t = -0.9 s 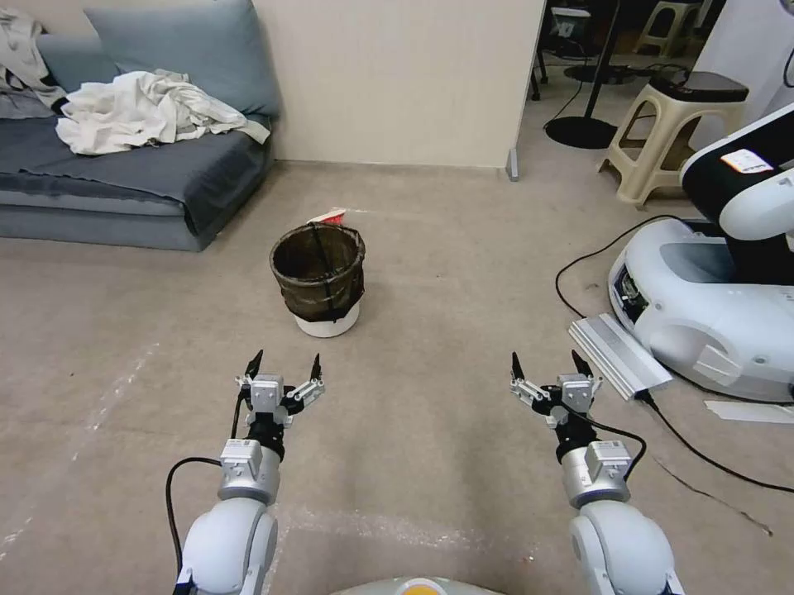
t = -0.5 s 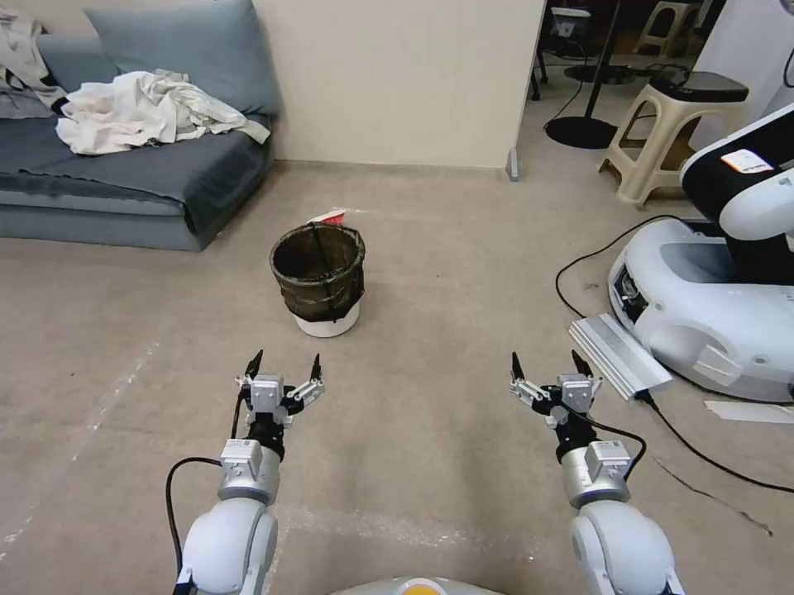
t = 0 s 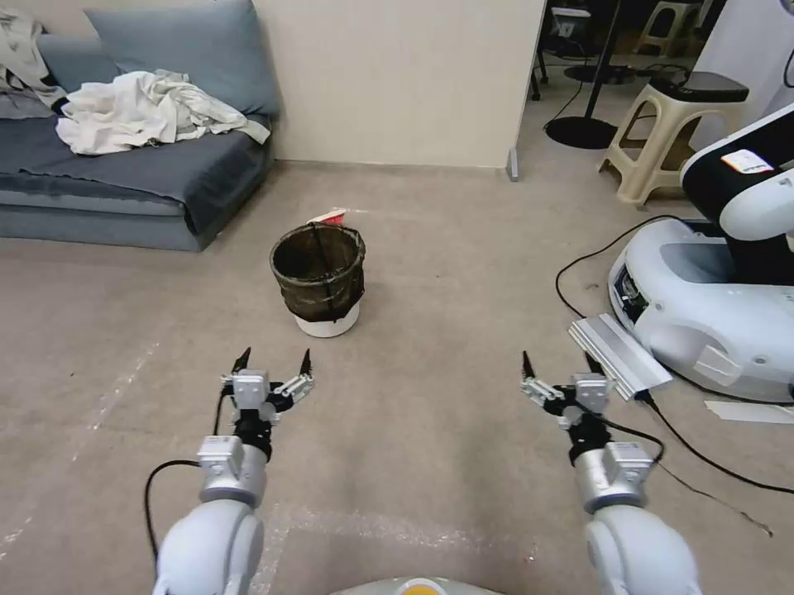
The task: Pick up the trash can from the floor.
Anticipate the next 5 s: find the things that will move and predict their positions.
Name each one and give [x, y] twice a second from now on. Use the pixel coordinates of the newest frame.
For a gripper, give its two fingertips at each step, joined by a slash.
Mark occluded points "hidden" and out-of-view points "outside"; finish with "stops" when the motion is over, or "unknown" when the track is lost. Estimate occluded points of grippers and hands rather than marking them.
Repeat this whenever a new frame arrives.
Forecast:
white trash can with black liner: [320, 279] [320, 279] [331, 277] [355, 274] [377, 272] [383, 283] [382, 302] [381, 325] [379, 361] [378, 371] [378, 372]
robot's left gripper: [251, 349]/[310, 349] [234, 345]/[297, 343] [232, 349]/[296, 347] [229, 349]/[293, 347] [228, 349]/[292, 346] [225, 346]/[289, 343] [223, 345]/[288, 343] [224, 345]/[288, 343] [224, 344]/[288, 342] [227, 344]/[289, 341] [245, 346]/[300, 339]
robot's right gripper: [586, 347]/[525, 347] [635, 340]/[565, 333] [631, 337]/[562, 331] [628, 336]/[560, 330] [629, 336]/[561, 330] [624, 334]/[557, 329] [622, 333]/[556, 328] [623, 333]/[556, 328] [623, 331]/[556, 326] [618, 328]/[552, 325] [611, 333]/[545, 330]

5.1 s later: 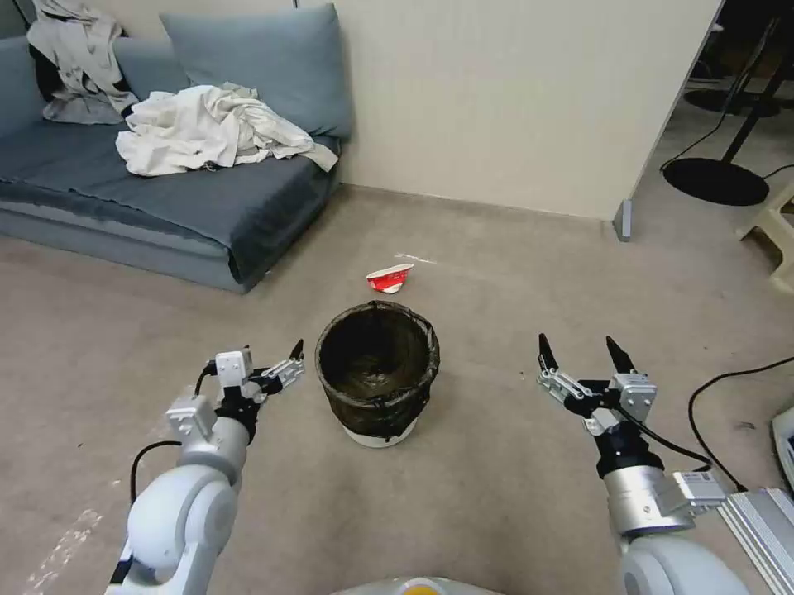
white trash can with black liner: [378, 372] [378, 372] [378, 372] [378, 372] [378, 372] [378, 372] [377, 373] [376, 374] [370, 370] [361, 364] [357, 360]
robot's left gripper: [250, 347]/[304, 340] [274, 346]/[323, 339] [297, 362]/[345, 358] [301, 366]/[348, 361] [302, 365]/[349, 360] [309, 368]/[342, 365] [321, 369]/[327, 368] [321, 369]/[324, 368] [318, 366]/[320, 365] [304, 349]/[304, 349] [297, 346]/[298, 346]

